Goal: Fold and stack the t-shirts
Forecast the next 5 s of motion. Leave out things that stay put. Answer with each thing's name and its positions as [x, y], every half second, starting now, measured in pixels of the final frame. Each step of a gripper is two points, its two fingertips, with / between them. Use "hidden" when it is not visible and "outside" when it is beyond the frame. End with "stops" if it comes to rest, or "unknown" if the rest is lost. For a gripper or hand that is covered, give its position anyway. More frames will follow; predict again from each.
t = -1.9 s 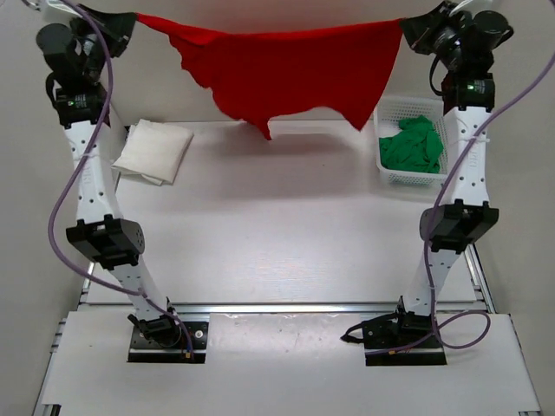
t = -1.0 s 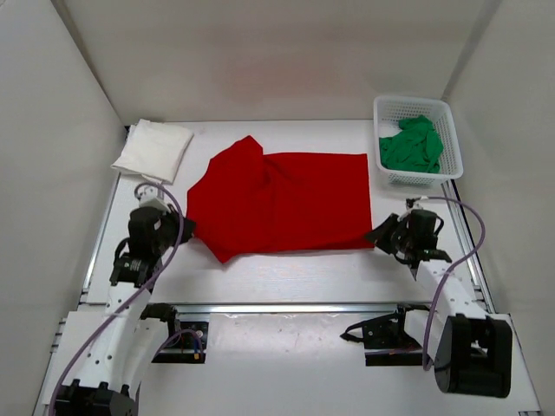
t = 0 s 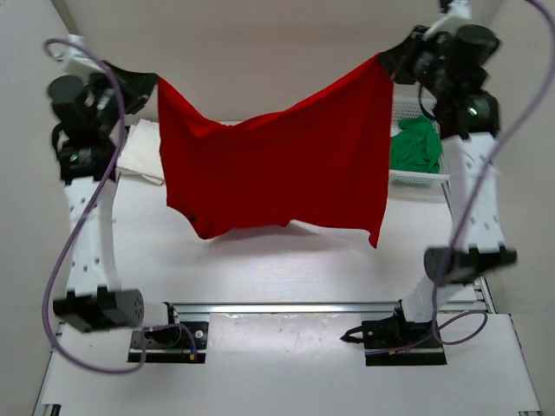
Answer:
red t-shirt: [277, 165] [263, 107] [261, 106] [268, 159] [275, 202] [277, 195] [277, 187] stops
robot's left gripper: [157, 75]/[157, 75] [157, 52]/[157, 52] [120, 36]/[120, 36] [178, 198]/[178, 198] [205, 255]/[205, 255] [197, 202]/[197, 202] [200, 168]/[200, 168] [211, 166]/[211, 166] [198, 193]/[200, 191] [189, 224]/[197, 215] [190, 226]/[191, 225]
robot's right gripper: [380, 56]/[382, 56] [366, 57]/[367, 58] [394, 34]/[395, 34] [361, 206]/[362, 206] [362, 245]/[363, 246] [367, 231]/[368, 232] [370, 207]/[371, 209] [368, 205]/[369, 207] [379, 191]/[380, 193] [373, 224]/[381, 230] [375, 228]/[385, 234]

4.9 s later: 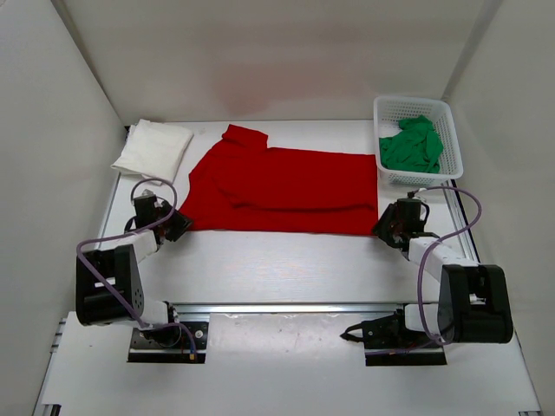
red t-shirt: [277, 185] [275, 193] [278, 198] stops
robot's left gripper: [187, 226]/[192, 221] [187, 229]/[187, 229] [183, 251]/[185, 248] [225, 219]/[225, 219] [228, 218]/[235, 211] [236, 212]/[236, 212] [251, 190]/[255, 187] [237, 196]/[237, 196] [220, 206]/[220, 206] [224, 204]/[224, 204] [234, 197]/[234, 197]
robot's right gripper: [375, 228]/[384, 234] [377, 232]/[379, 233] [378, 241]/[383, 245] [365, 217]/[366, 218] [337, 229]/[339, 230] [336, 226]/[338, 226] [336, 227]/[337, 227] [332, 229]/[333, 230] [327, 229]/[328, 229] stops

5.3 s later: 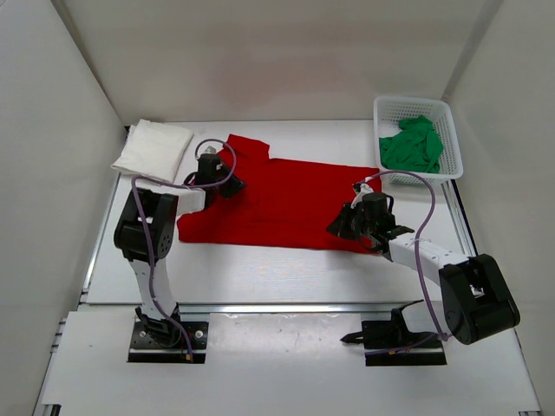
red t-shirt: [278, 199] [273, 204] [263, 212] [263, 218] stops
robot's left gripper: [245, 184]/[245, 184] [220, 215]/[220, 215] [195, 244]/[195, 244] [219, 217]/[219, 217] [234, 203]/[234, 203] [228, 166]/[229, 165] [215, 139]/[219, 137] [212, 149]/[220, 147] [219, 145]/[221, 145] [219, 145]/[219, 145] [226, 132]/[226, 132]
robot's right gripper: [327, 228]/[328, 228] [325, 237]/[326, 238] [311, 252]/[312, 252] [346, 230]/[347, 231] [359, 234]/[360, 234] [353, 226]/[356, 228] [339, 233]/[342, 234] [329, 240]/[332, 241] [328, 238]/[331, 239] [334, 214]/[338, 216] [358, 174]/[366, 177]

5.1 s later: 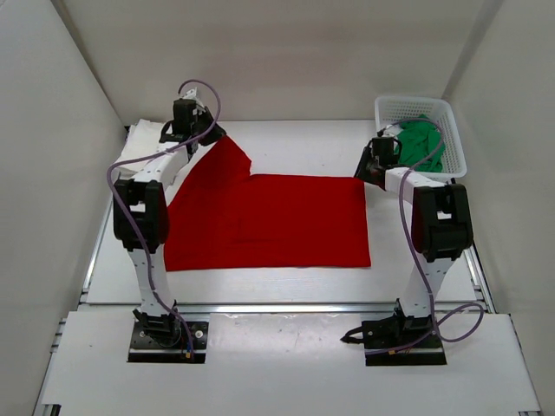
red t-shirt: [263, 217] [263, 217] [263, 218] [263, 220] [262, 227] [263, 231] [263, 233] stops
robot's left gripper: [224, 133]/[224, 133] [225, 144]/[225, 144] [225, 141]/[225, 141] [205, 155]/[205, 155] [187, 173]/[187, 173] [190, 205]/[190, 205] [186, 226]/[186, 226] [174, 193]/[174, 193] [174, 200]/[174, 200] [174, 208]/[176, 207] [202, 203]/[202, 203]
robot's right gripper: [358, 174]/[366, 177] [359, 174]/[367, 177] [362, 175]/[364, 176] [362, 184]/[364, 184] [372, 195]/[374, 196] [373, 208]/[375, 209] [370, 222]/[372, 223] [372, 224]/[373, 225] [369, 227]/[371, 228] [365, 213]/[370, 215] [266, 203]/[268, 203]

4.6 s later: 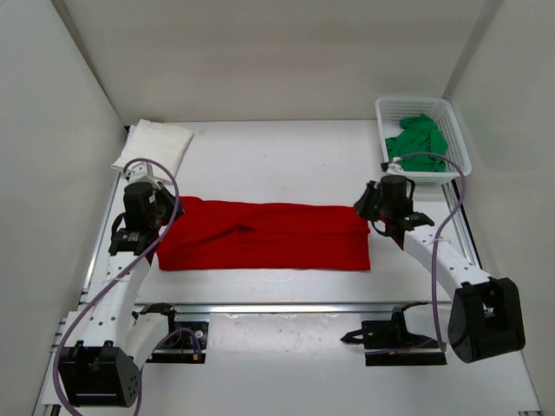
robot's left gripper: [179, 202]/[180, 201] [202, 205]/[202, 204] [187, 210]/[187, 210] [193, 208]/[193, 208] [189, 205]/[189, 205] [187, 202]/[187, 202] [207, 215]/[207, 215] [191, 211]/[191, 211] [193, 191]/[193, 191] [209, 220]/[209, 220] [205, 219]/[205, 219]
robot's right gripper: [354, 205]/[355, 205] [252, 203]/[256, 203] [228, 214]/[235, 211] [218, 218]/[224, 215] [228, 225]/[229, 225] [226, 224]/[231, 220] [282, 230]/[286, 229] [319, 213]/[322, 214] [309, 205]/[315, 206] [239, 220]/[245, 218] [239, 221]/[245, 219]

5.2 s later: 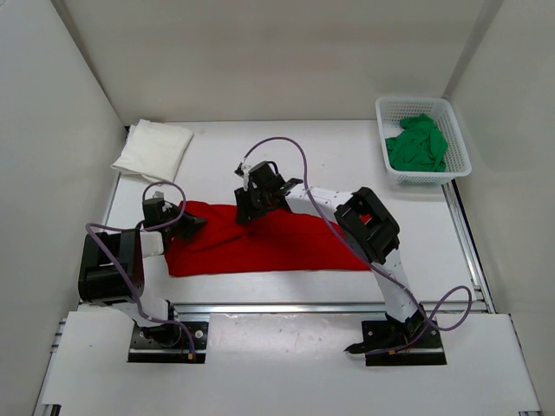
red t-shirt: [272, 238] [272, 238] [272, 239] [272, 239] [272, 240] [271, 241] [271, 241] [278, 235] [312, 198] [317, 196] [317, 196]
robot's left gripper: [205, 220]/[205, 220] [204, 220]/[204, 220] [203, 221]/[203, 221] [199, 219]/[199, 219] [217, 241]/[217, 241] [210, 220]/[210, 220] [215, 222]/[215, 222] [216, 214]/[216, 214] [255, 242]/[255, 242] [314, 262]/[320, 261] [334, 263]/[334, 263]
robot's right gripper: [236, 223]/[242, 220] [231, 226]/[236, 224] [241, 241]/[242, 240] [246, 255]/[250, 252] [246, 247]/[247, 246] [244, 230]/[249, 227] [227, 207]/[235, 204] [222, 213]/[223, 212] [305, 134]/[313, 138] [310, 104]/[322, 105] [314, 113]/[327, 113]

